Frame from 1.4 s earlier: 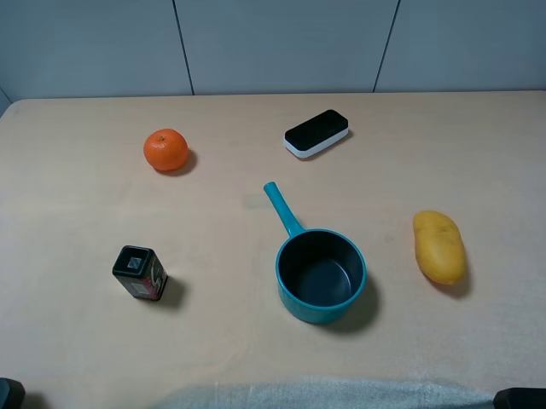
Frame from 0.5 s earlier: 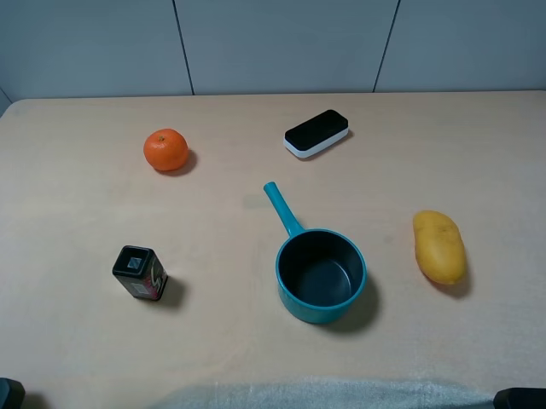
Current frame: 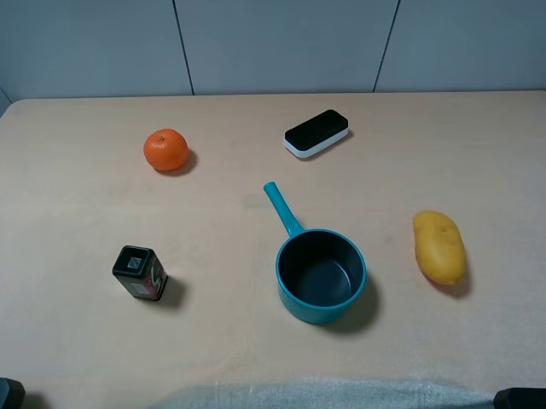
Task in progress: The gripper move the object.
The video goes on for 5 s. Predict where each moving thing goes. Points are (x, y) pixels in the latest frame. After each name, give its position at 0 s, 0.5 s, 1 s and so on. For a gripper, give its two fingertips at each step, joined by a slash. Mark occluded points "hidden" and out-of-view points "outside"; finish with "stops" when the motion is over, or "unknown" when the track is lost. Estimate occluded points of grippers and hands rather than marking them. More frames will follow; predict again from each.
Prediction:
black robot gripper: outside outside outside outside outside (8, 113)/(86, 124) (74, 112)/(138, 126) (119, 122)/(174, 138) (138, 141)/(189, 158) (144, 142)/(194, 161) (145, 148)/(193, 167)

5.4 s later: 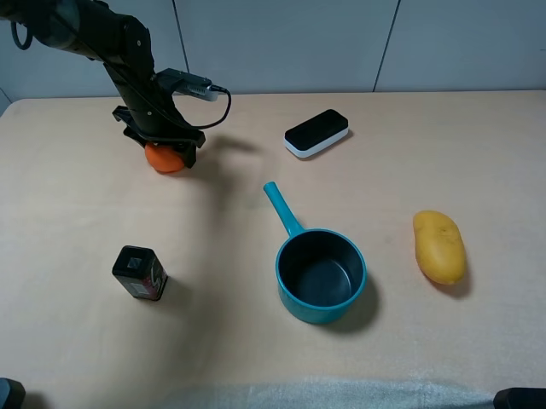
orange mandarin: (167, 151) (167, 143) (165, 120) (177, 93) (210, 84) (249, 87) (288, 102) (323, 117) (348, 133) (352, 143) (353, 145)
black robot gripper: (148, 149)/(189, 167) (146, 140)/(190, 159) (144, 118)/(191, 138) (154, 91)/(204, 110) (187, 82)/(237, 102) (227, 85)/(276, 106) (267, 98)/(314, 119) (305, 112)/(347, 133) (330, 128)/(370, 148) (334, 138)/(374, 158) (334, 140)/(376, 159)

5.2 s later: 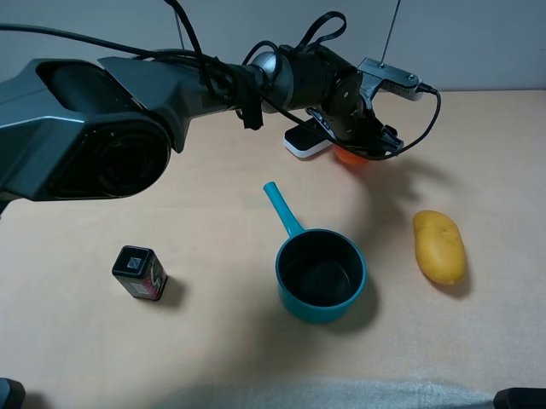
black robot gripper: (334, 139)/(378, 158) (332, 137)/(387, 161) (332, 129)/(388, 154) (324, 119)/(383, 144) (302, 100)/(366, 127) (270, 72)/(340, 103) (237, 43)/(314, 79) (82, 17)/(225, 88) outside outside outside

